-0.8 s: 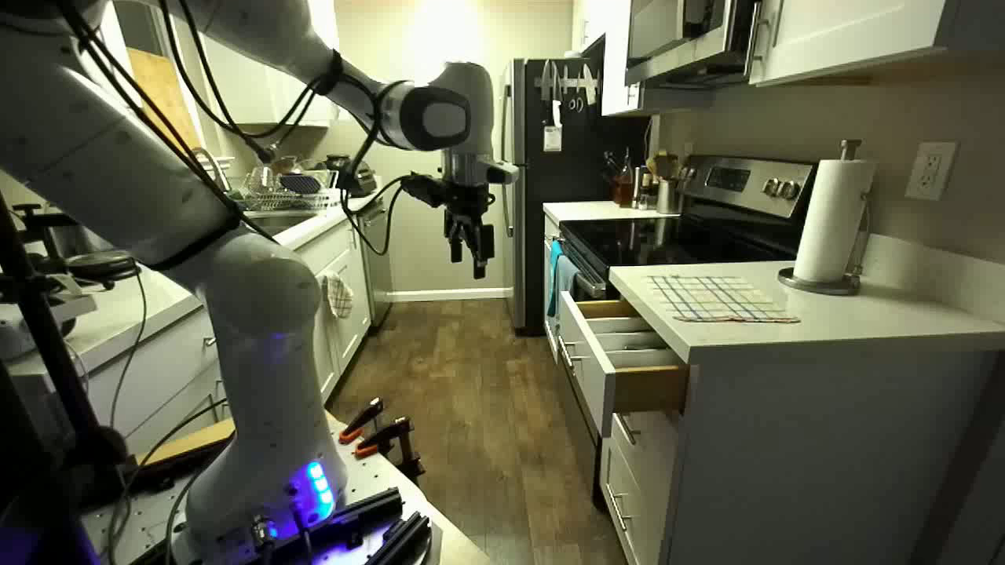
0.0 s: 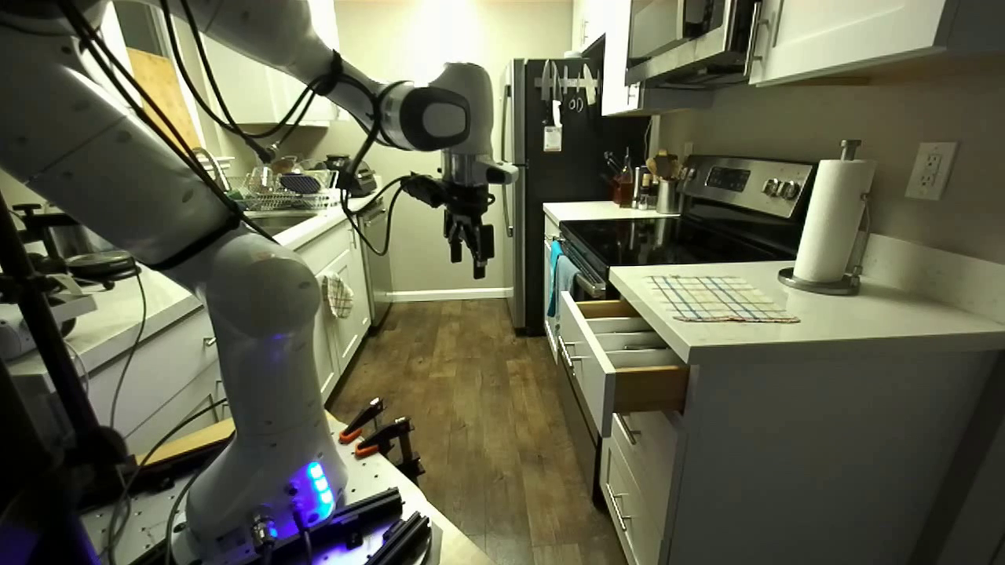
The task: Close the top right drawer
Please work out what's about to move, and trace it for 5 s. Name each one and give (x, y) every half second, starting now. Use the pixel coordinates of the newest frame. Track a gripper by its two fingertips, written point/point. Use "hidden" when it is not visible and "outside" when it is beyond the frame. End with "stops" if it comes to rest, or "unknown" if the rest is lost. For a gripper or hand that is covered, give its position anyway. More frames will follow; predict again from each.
white drawer with cutlery tray: (622, 355) (622, 355) (622, 355) (622, 355) (622, 355) (622, 355) (622, 355) (626, 355) (633, 355) (639, 355) (645, 356)
black robot gripper: (457, 262)/(479, 278) (473, 266)/(498, 280) (493, 274)/(516, 287) (513, 284)/(534, 297) (534, 295)/(551, 306) (542, 297)/(558, 306) (551, 299)/(564, 306) (565, 298)/(577, 304) (571, 292)/(582, 298) (571, 288)/(582, 294) (578, 294)/(588, 300)

